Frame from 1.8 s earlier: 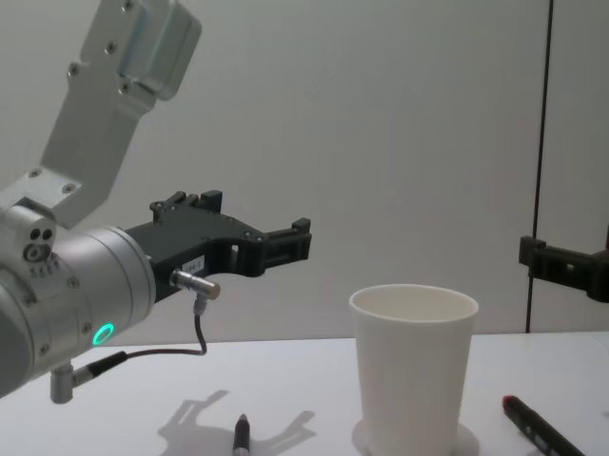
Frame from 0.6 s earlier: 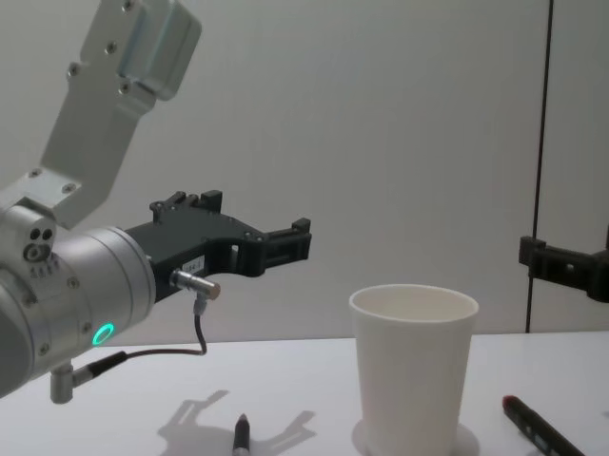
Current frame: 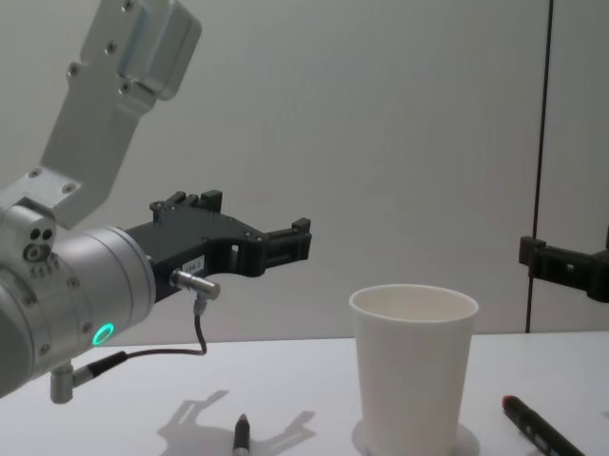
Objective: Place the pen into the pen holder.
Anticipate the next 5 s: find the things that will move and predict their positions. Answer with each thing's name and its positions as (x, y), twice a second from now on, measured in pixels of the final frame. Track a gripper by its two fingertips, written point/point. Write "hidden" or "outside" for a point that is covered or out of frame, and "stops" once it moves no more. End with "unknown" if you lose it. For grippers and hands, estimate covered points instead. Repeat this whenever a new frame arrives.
right gripper: (527, 244)/(607, 229) (527, 244)/(607, 229) (527, 243)/(607, 228) (515, 270)/(598, 254) (504, 303)/(589, 286) (493, 344)/(577, 323) (477, 370)/(558, 347) (478, 393)/(558, 370) (473, 405)/(552, 382) (477, 405)/(545, 386) (482, 406)/(539, 389)

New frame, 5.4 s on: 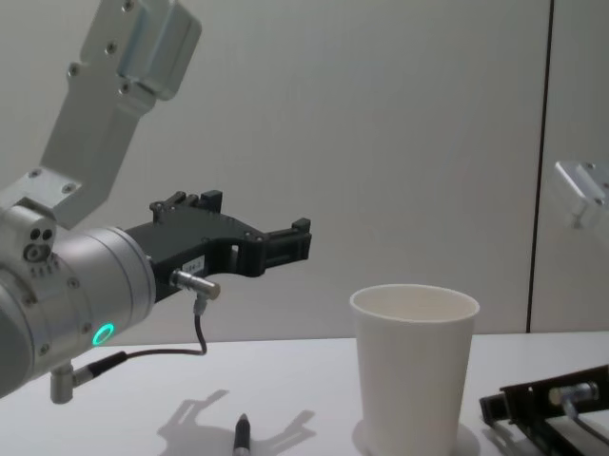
black marker with red ends: (555, 444) (561, 444) (561, 436) (549, 387) (529, 303) (509, 228) (475, 173) (427, 142) (399, 154) (371, 166) (380, 190)
right gripper: (485, 407)/(534, 392) (496, 406)/(517, 398) (495, 397)/(511, 390) (479, 337)/(496, 331) (462, 248)/(481, 242) (447, 168)/(468, 162) (415, 106)/(437, 102) (368, 71)/(390, 65) (337, 81)/(360, 74) (307, 92)/(330, 83) (318, 115)/(342, 105)

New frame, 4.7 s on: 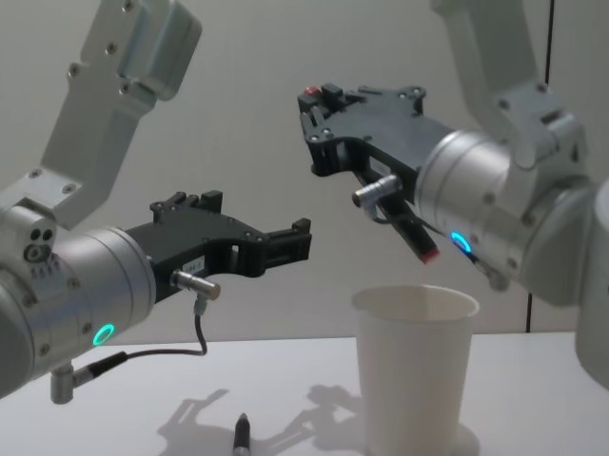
black marker with red ends: (371, 174) (382, 200) (378, 227) (380, 249) (400, 321) (402, 339) (421, 339) stops
left gripper: (213, 196)/(302, 224) (213, 196)/(302, 224) (213, 196)/(302, 224) (213, 196)/(302, 224) (213, 196)/(302, 224) (213, 196)/(302, 224) (213, 196)/(302, 224) (213, 196)/(302, 224) (212, 198)/(301, 226) (201, 231)/(292, 259) (185, 304)/(282, 330)
right gripper: (306, 100)/(330, 90) (321, 125)/(345, 116) (317, 151)/(342, 142) (319, 174)/(343, 165) (304, 188)/(357, 169) (291, 189)/(376, 158) (361, 111)/(455, 80) (478, 96)/(564, 73) (554, 165)/(607, 148) (592, 298)/(607, 280) outside

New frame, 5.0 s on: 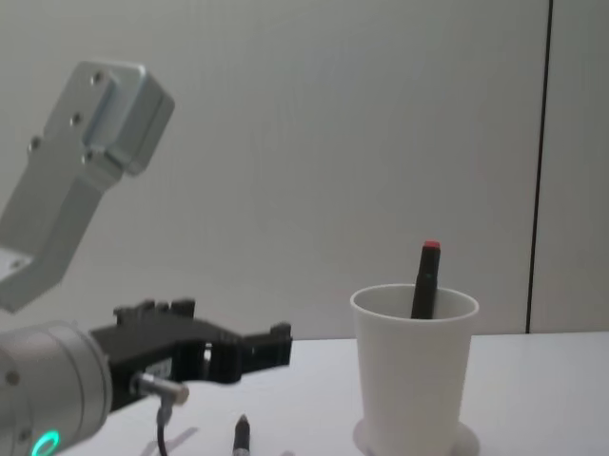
black marker with red ends: (420, 339) (424, 351) (427, 353) (419, 336) (415, 338) (416, 339) stops
left gripper: (185, 304)/(282, 330) (189, 329)/(290, 350) (194, 330)/(296, 350) (197, 350)/(297, 372) (198, 364)/(299, 388) (197, 369)/(298, 394) (194, 389)/(295, 412) (192, 404)/(293, 428) (194, 420)/(295, 448) (196, 419)/(296, 451) (193, 423)/(294, 453)

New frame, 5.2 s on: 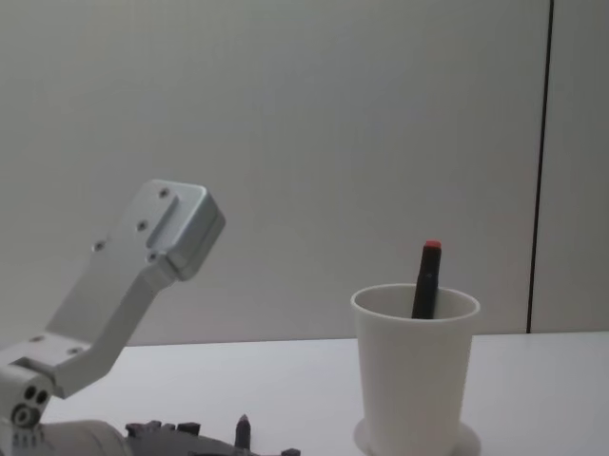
black pen with silver tip: (241, 453) (241, 453) (241, 453) (234, 454) (227, 454) (225, 454) (225, 454) (226, 454) (227, 454) (224, 454) (206, 430)
left gripper: (189, 427)/(291, 453) (182, 431)/(284, 454) (185, 433)/(277, 453) (198, 436)/(260, 450) (211, 439)/(244, 448) (216, 440)/(237, 447) (216, 440)/(237, 447) (217, 440)/(238, 447) (219, 441)/(240, 447) (217, 438)/(238, 444) (206, 401)/(227, 408)

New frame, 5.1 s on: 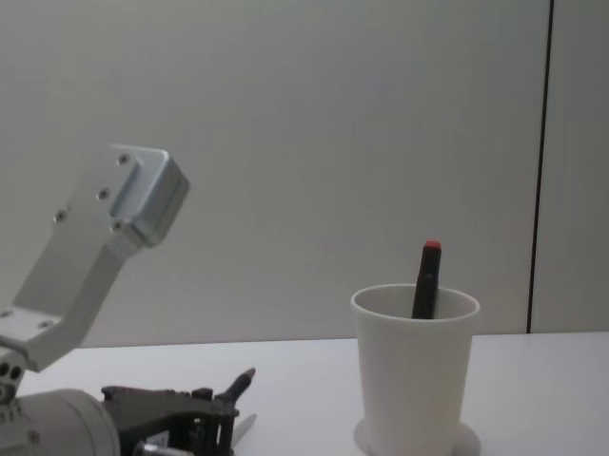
black pen with silver tip: (202, 424) (186, 364) (180, 279) (185, 217) (232, 238) (250, 223) (263, 196) (278, 173) (289, 165) (301, 157) (303, 154)
left gripper: (204, 392)/(225, 399) (186, 328)/(207, 333) (177, 244)/(198, 250) (178, 182)/(199, 188) (229, 200)/(250, 207) (246, 185)/(268, 194) (260, 157)/(282, 165) (275, 130)/(298, 138) (286, 121)/(309, 129) (298, 114)/(321, 123) (301, 110)/(324, 119)
right gripper: outside outside outside outside (549, 29)/(600, 60) (504, 13)/(562, 61) (482, 11)/(534, 76) (474, 20)/(518, 101) (451, 28)/(489, 120) (428, 42)/(467, 136) (364, 43)/(406, 139)

